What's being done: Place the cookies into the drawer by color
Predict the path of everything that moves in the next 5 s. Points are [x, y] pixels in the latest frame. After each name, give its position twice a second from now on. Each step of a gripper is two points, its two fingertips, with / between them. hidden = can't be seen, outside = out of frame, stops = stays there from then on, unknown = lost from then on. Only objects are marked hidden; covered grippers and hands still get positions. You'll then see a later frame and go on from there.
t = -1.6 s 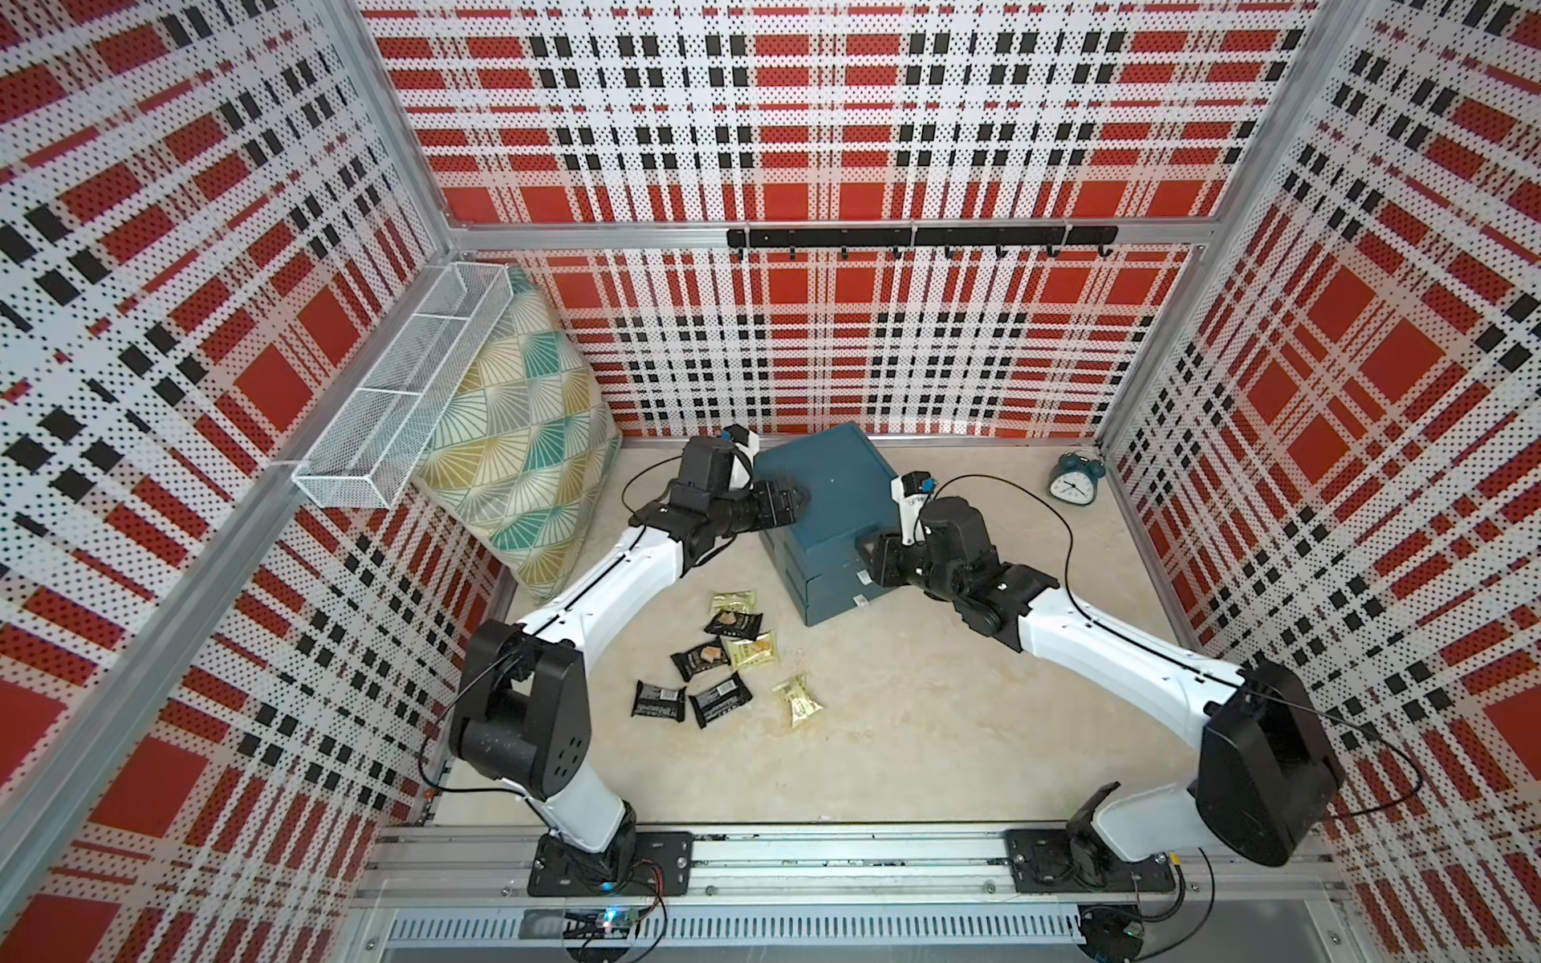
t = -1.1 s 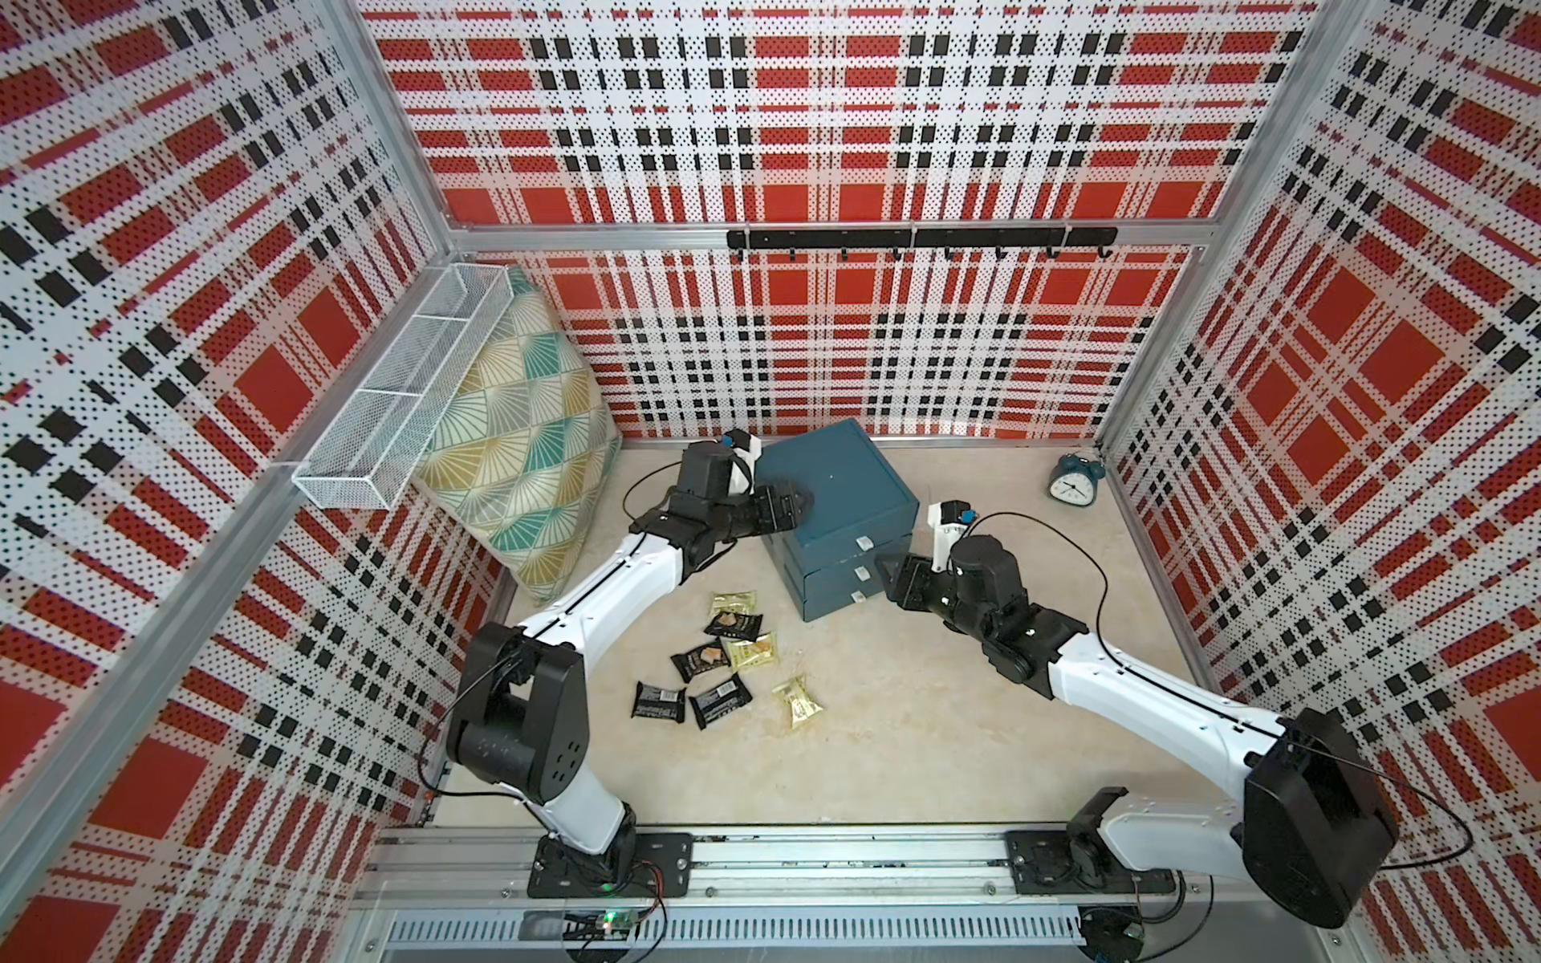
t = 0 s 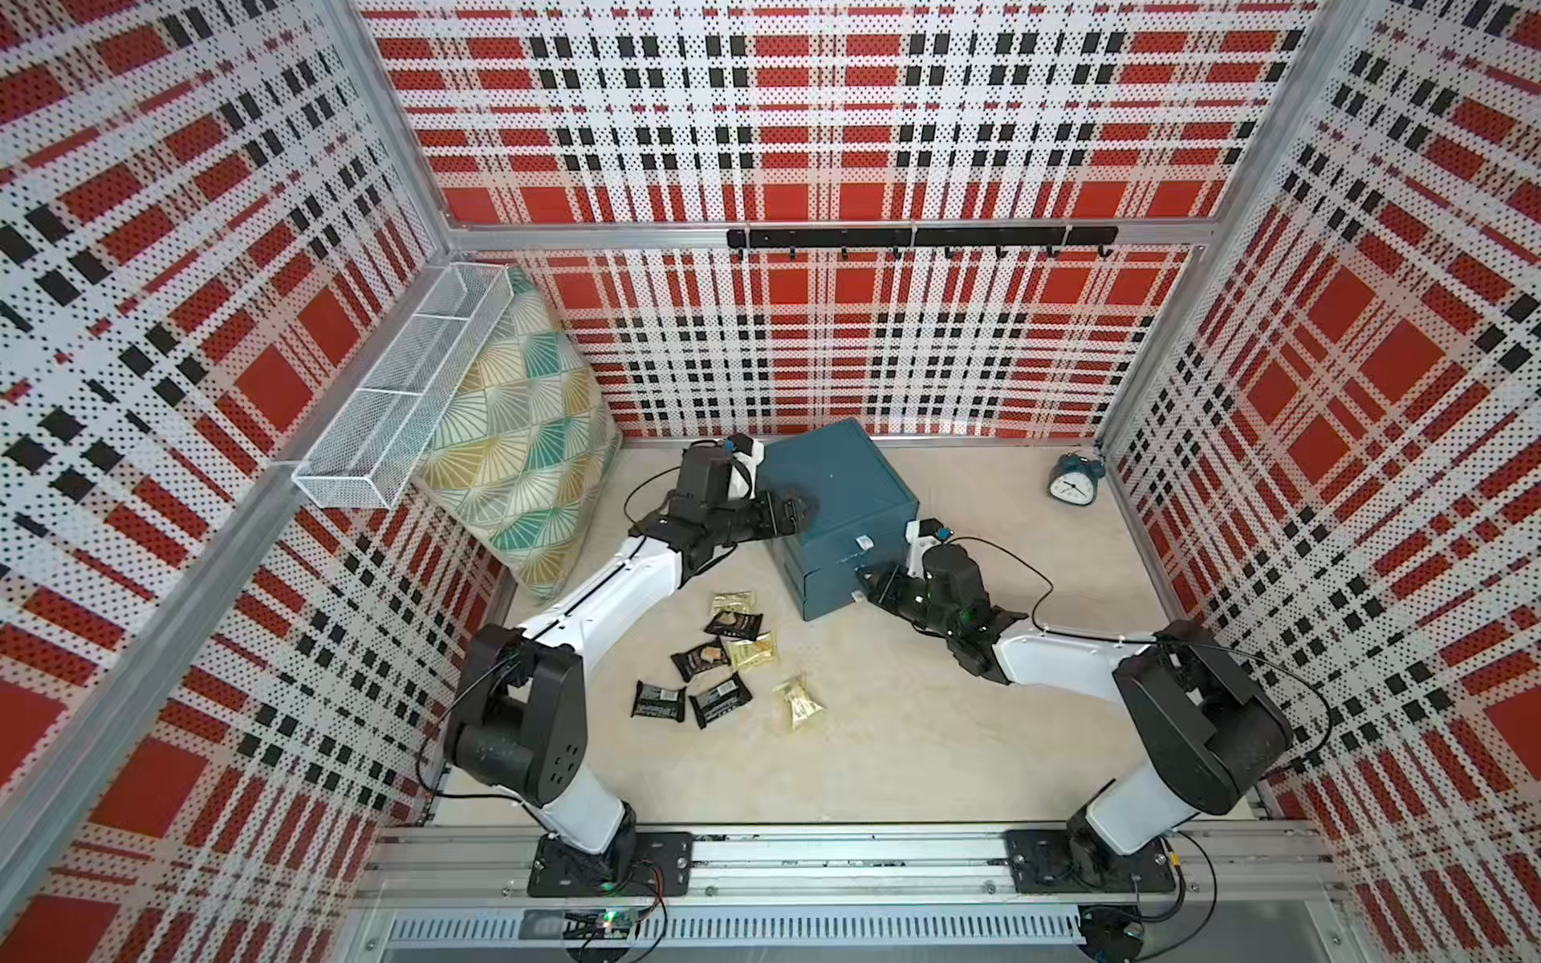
teal drawer with white pull tab: [857, 571] [876, 583] [887, 592] stops
robot's left gripper: [773, 514]/[819, 506] [774, 515]/[820, 507] [774, 515]/[820, 507] [780, 505]/[825, 497] [766, 520]/[821, 519] [787, 649]/[834, 655] [796, 712]/[835, 724] [788, 710]/[827, 724] [803, 712]/[814, 717] [812, 703]/[814, 704] [815, 672]/[817, 673]
robot's right gripper: [859, 572]/[862, 574] [889, 607]/[892, 609] [910, 627]/[914, 629] [908, 630]/[932, 638] [912, 656]/[957, 656] [894, 701]/[937, 684] [896, 696]/[943, 682] [900, 696]/[947, 683] [903, 695]/[950, 683] stops

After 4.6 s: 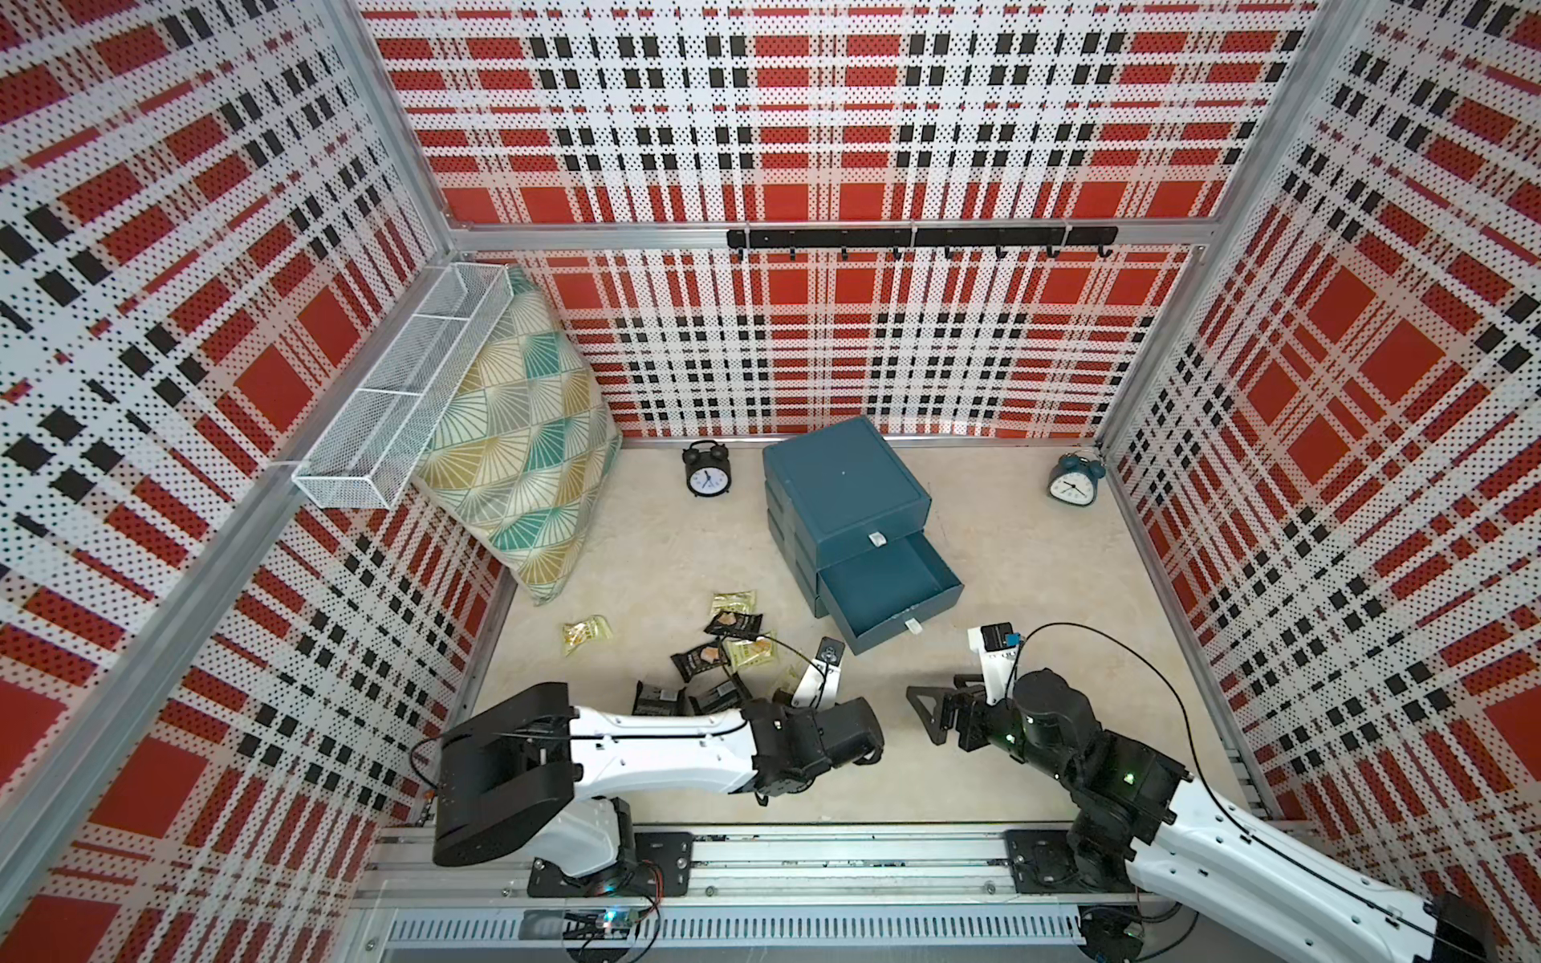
robot's left gripper: [814, 698]/[816, 699] [817, 663]/[819, 663] [840, 620]/[841, 621] [809, 624]/[846, 629] [758, 675]/[816, 678] [774, 688]/[826, 695] [794, 689]/[818, 694] [798, 647]/[826, 650] [775, 680]/[814, 666] [796, 685]/[823, 671] [794, 678]/[804, 674]

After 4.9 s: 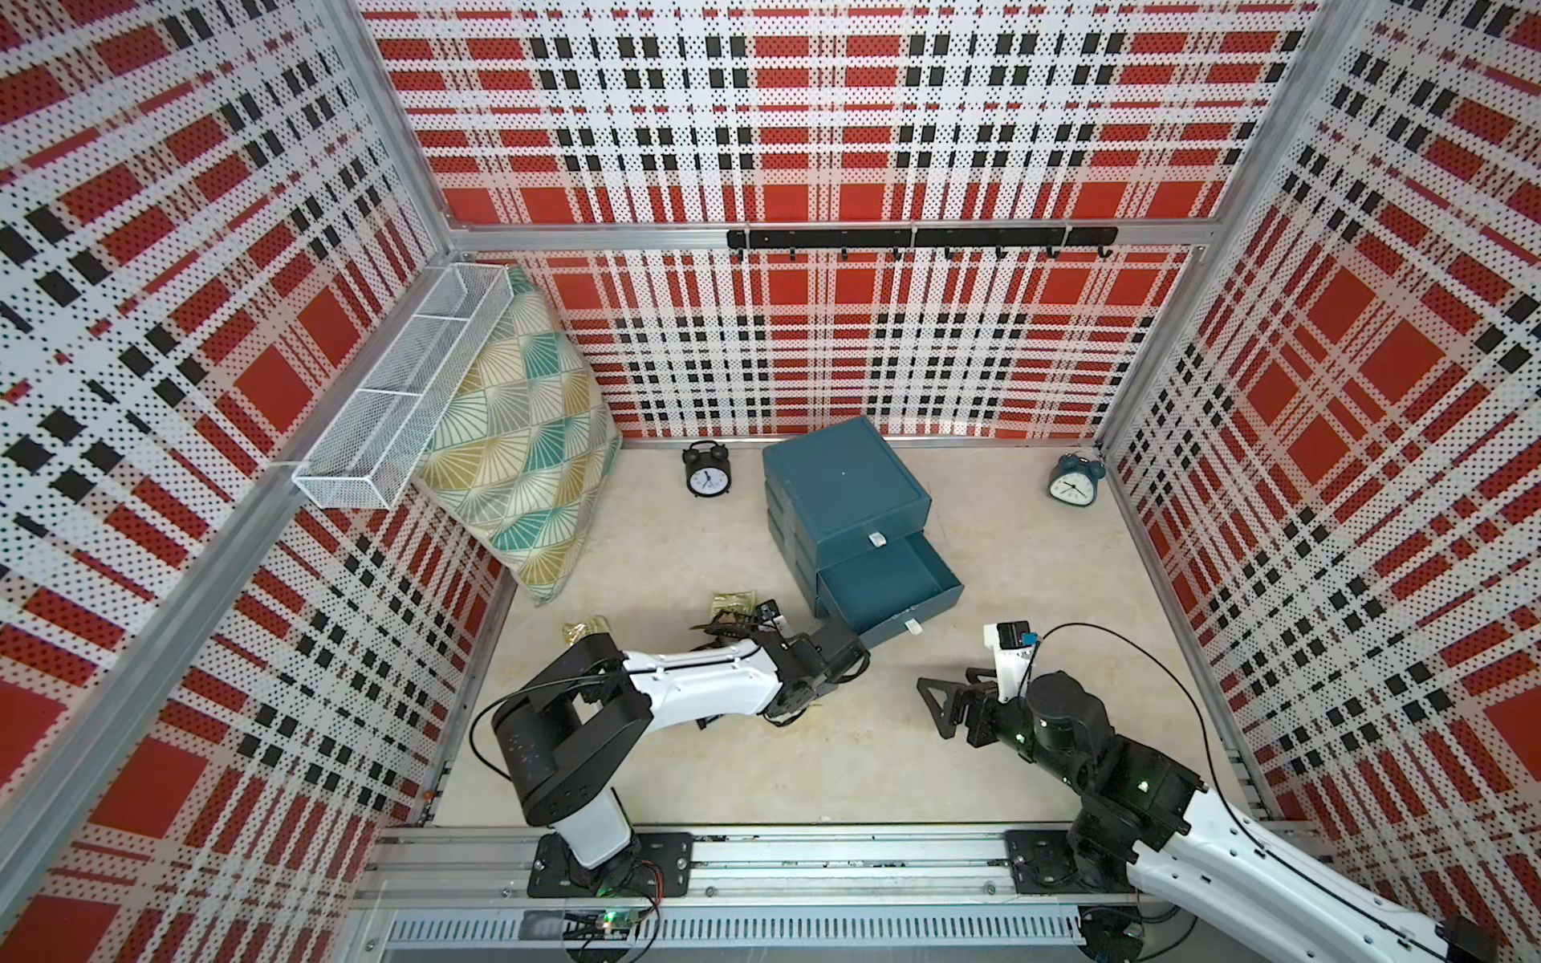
gold cookie packet: hidden hidden [862, 549] hidden [869, 602] stops
gold cookie packet: [734, 604] [734, 604] [734, 604] [734, 604] hidden hidden hidden [738, 600] [749, 588] [788, 590] [834, 593]
robot's left gripper: [793, 680]/[804, 675] [816, 635]/[827, 632] [856, 560]/[868, 559] [834, 564]/[894, 563] [737, 595]/[788, 581] [708, 614]/[741, 594] [704, 601]/[735, 579] [712, 602]/[724, 593] [718, 591]/[721, 589] [762, 580]/[765, 579] [816, 590]/[820, 590]
robot's right gripper: [919, 683]/[968, 674] [920, 684]/[968, 674] [918, 684]/[966, 674] [913, 682]/[960, 671] [886, 696]/[930, 676] [858, 700]/[903, 674] [861, 697]/[906, 670] [863, 696]/[909, 670] [866, 693]/[913, 669] [891, 678]/[946, 667] [911, 660]/[967, 655]

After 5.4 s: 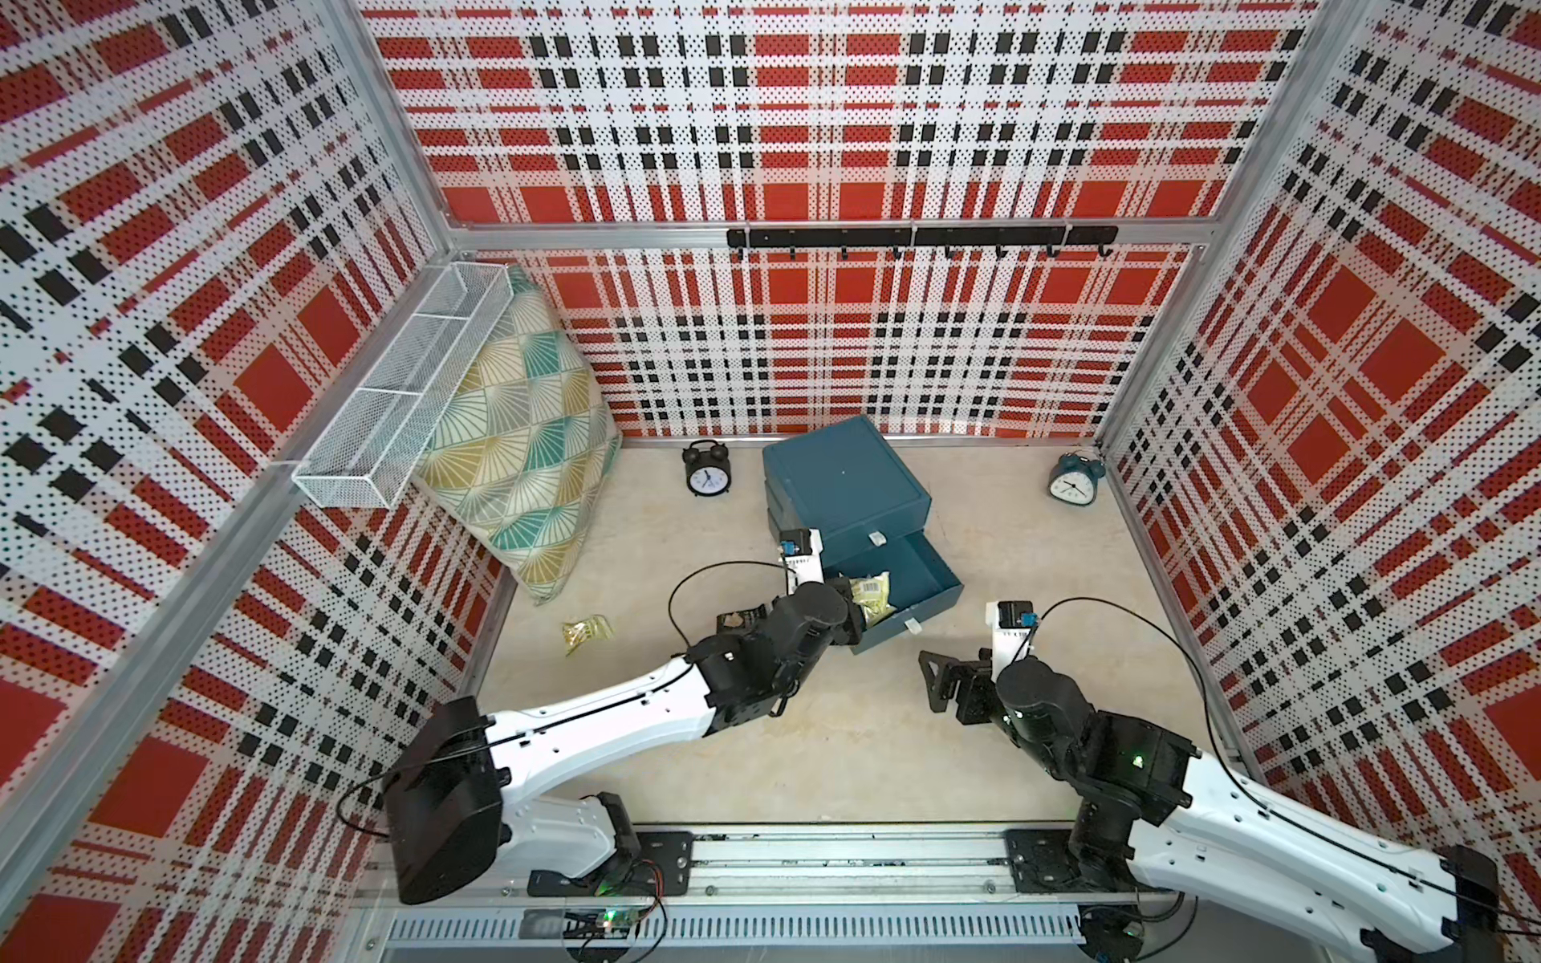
gold cookie packet: [585, 633] [585, 633] [585, 633] [585, 633] [585, 633] hidden hidden hidden hidden hidden [839, 551]
robot's left gripper: [842, 583]/[846, 583] [846, 586]/[878, 586] [787, 589]/[839, 579] [686, 621]/[728, 592] [613, 655]/[643, 619] [584, 643]/[605, 603] [578, 640]/[593, 607] [590, 636]/[598, 621] [673, 607]/[684, 596] [767, 589]/[781, 583] [844, 570]/[859, 568]
robot's right gripper: [921, 657]/[980, 655] [913, 664]/[972, 656] [884, 686]/[933, 660] [812, 708]/[856, 665] [768, 723]/[813, 675] [742, 725]/[788, 675] [724, 734]/[770, 683] [732, 740]/[777, 689] [766, 713]/[818, 670] [855, 663]/[913, 647] [894, 661]/[951, 655]

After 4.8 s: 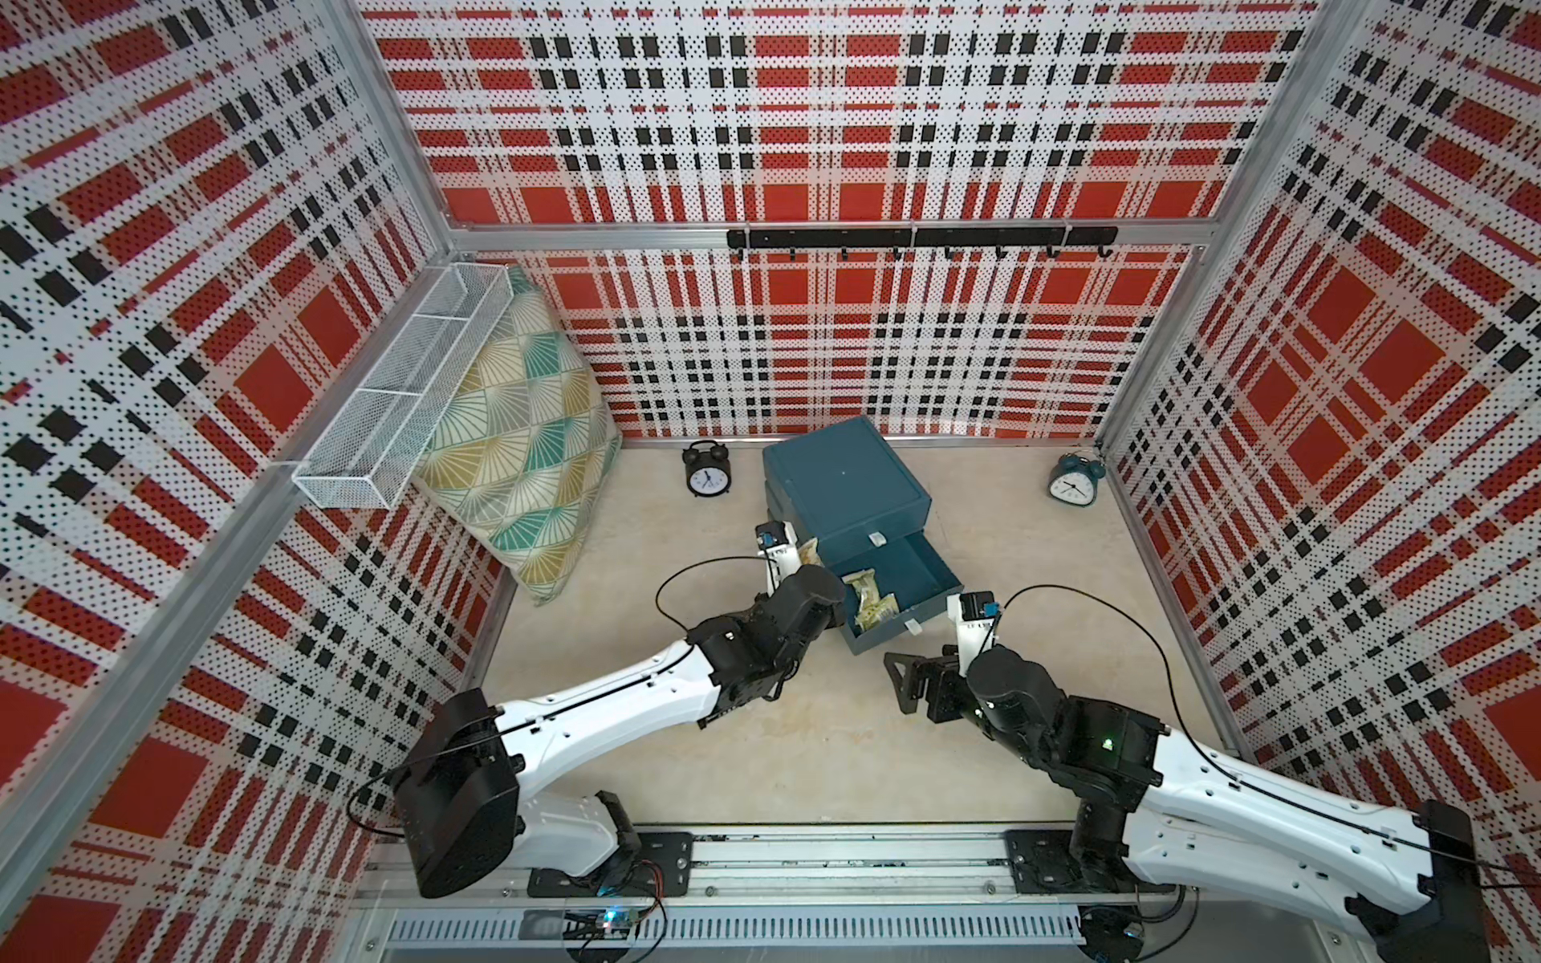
gold cookie packet: [807, 554] [887, 551] [911, 576] stops
gold cookie packet: hidden hidden hidden [751, 650] [751, 650] [761, 662] [774, 676] [778, 680] [778, 679] hidden hidden
robot's left gripper: [811, 578]/[826, 574] [887, 564]/[906, 565] [849, 573]/[905, 577] [742, 595]/[790, 584] [742, 616]/[750, 614] [767, 644]/[775, 644] [789, 685]/[797, 685] [715, 656]/[741, 645] [692, 649]/[737, 628] stops
robot's right gripper: [886, 658]/[944, 651] [901, 667]/[957, 662] [902, 673]/[957, 665] [848, 701]/[900, 674] [827, 695]/[873, 670] [829, 697]/[878, 672] [831, 702]/[883, 676] [803, 714]/[859, 682] [768, 711]/[826, 680] [760, 710]/[806, 690] [764, 701]/[802, 685]

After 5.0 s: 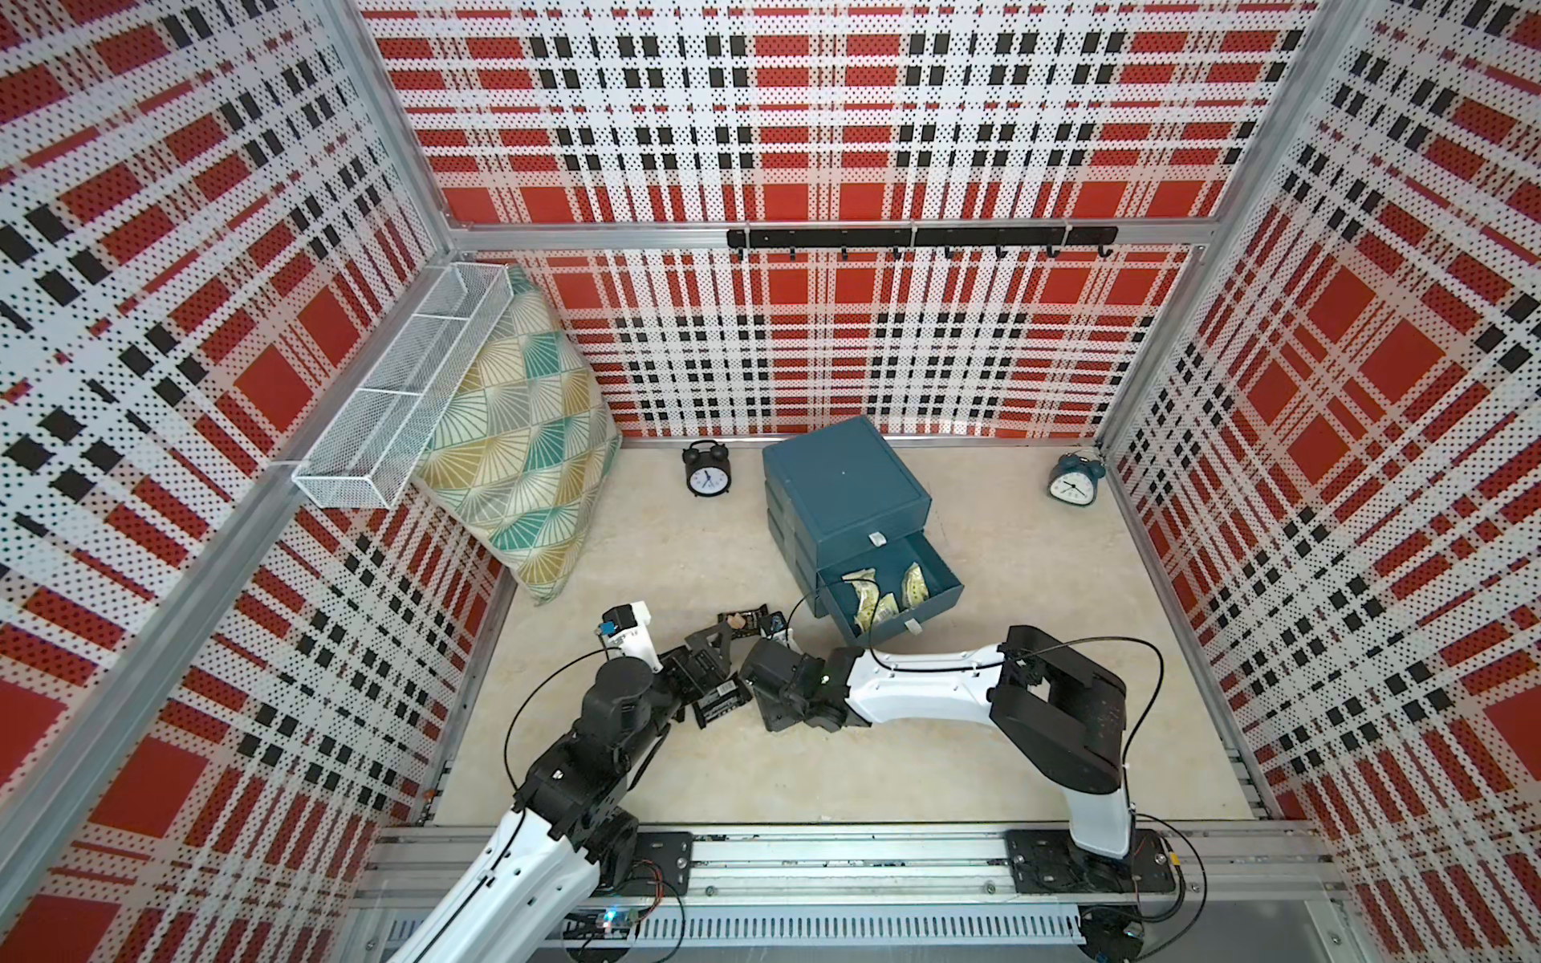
teal drawer with white pull tab: [889, 590] [889, 590] [889, 590] [889, 590] [889, 590] [889, 590] [889, 590] [889, 590] [883, 584] [871, 569] [868, 563]
gold cookie packet: [874, 607] [874, 607] [874, 607] [874, 607] [873, 609] [872, 612] [872, 612] [872, 612] [866, 601] [852, 573] hidden
gold cookie packet: [913, 583] [913, 583] [913, 583] hidden hidden hidden [917, 583] [917, 583] [916, 574] [901, 549] hidden
gold cookie packet: hidden hidden [795, 638] [867, 597] [895, 579] [892, 579] [891, 580] [891, 580] [887, 571] [874, 559] hidden
robot's left gripper: [686, 651]/[729, 628] [690, 649]/[733, 628] [730, 637]/[767, 629] [788, 636]/[831, 641] [803, 629]/[849, 636] [787, 598]/[836, 598] [760, 531]/[812, 523] [759, 485]/[798, 477] [767, 489]/[805, 483] stops
robot's right gripper: [764, 701]/[802, 685] [784, 701]/[808, 691] [791, 666]/[816, 656] [858, 619]/[884, 613] [886, 601]/[915, 597] [877, 589]/[916, 583] [899, 630]/[954, 623] [915, 665]/[955, 663] [902, 632]/[925, 632] [875, 579]/[893, 582] [865, 552]/[880, 560]

